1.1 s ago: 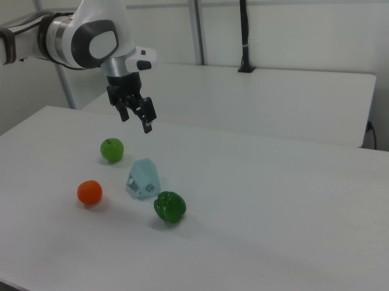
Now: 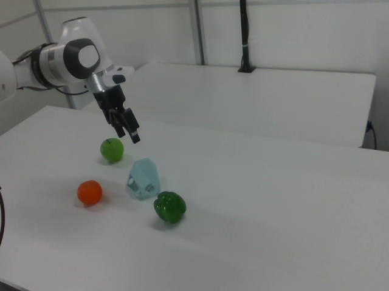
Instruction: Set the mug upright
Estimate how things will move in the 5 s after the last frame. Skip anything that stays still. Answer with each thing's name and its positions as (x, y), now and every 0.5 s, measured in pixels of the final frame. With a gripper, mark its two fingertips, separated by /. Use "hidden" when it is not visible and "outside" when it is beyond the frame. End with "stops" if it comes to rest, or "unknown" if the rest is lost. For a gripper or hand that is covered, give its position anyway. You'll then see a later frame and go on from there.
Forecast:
light blue mug: (143, 178) (143, 178) (144, 179) (145, 180) (145, 177) (144, 166) (142, 156) (146, 154) (150, 159) stops
gripper: (137, 142)/(124, 137) (138, 151)/(129, 145) (142, 162)/(137, 155) (146, 169)/(141, 163) (151, 166)/(149, 165) (149, 161)/(148, 161) (154, 135)/(153, 134) (158, 143)/(157, 142) (164, 152)/(157, 147) (170, 146)/(158, 134) (147, 141)/(132, 131)

